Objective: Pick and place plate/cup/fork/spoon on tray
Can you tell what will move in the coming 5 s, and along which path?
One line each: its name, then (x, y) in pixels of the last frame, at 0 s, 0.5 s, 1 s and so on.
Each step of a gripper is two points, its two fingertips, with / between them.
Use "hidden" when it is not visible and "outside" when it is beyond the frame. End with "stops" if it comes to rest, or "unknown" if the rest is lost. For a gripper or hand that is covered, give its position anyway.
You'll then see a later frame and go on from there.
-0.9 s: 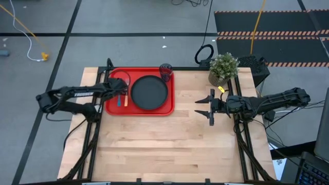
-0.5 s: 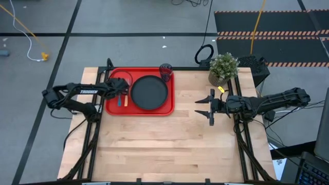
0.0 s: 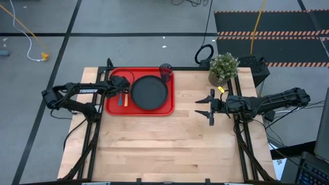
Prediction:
robot's left gripper: (115, 86)/(119, 87) (131, 83)/(135, 85) (142, 93)/(143, 93) (141, 100)/(141, 101) (140, 104)/(140, 105) (141, 109)/(141, 109) (141, 110)/(141, 110) (140, 109)/(140, 109) (139, 109)/(139, 109) (136, 108)/(136, 108) (132, 108)/(132, 108)
robot's right gripper: (195, 110)/(195, 103) (197, 108)/(197, 102) (199, 109)/(199, 109) (200, 111)/(200, 111) (201, 112)/(201, 112) (201, 113)/(201, 113) (203, 112)/(203, 112) (206, 110)/(206, 110) stops

